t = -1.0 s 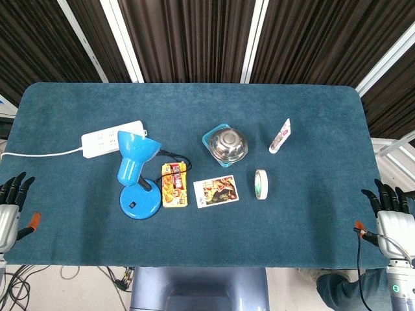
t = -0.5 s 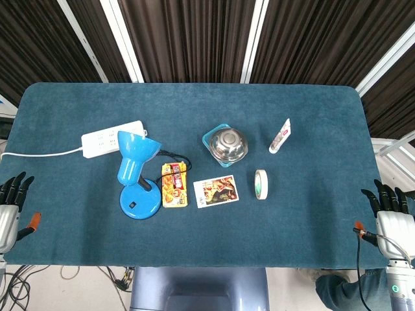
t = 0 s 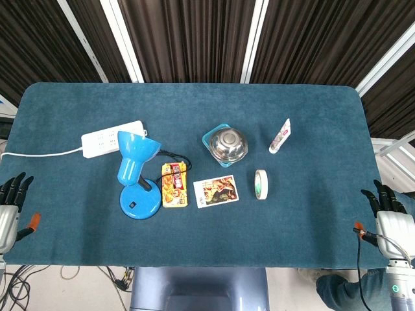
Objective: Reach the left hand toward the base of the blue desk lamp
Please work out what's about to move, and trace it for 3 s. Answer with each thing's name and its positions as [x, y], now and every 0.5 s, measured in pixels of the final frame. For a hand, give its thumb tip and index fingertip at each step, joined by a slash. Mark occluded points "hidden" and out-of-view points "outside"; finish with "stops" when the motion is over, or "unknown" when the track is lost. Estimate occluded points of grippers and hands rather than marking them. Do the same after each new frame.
left robot hand: [38, 214]/[32, 178] [46, 214]/[43, 178] [76, 217]/[83, 187] [104, 224]/[119, 202] [113, 225]/[129, 203] [117, 227]/[134, 204] [117, 226]/[134, 203]

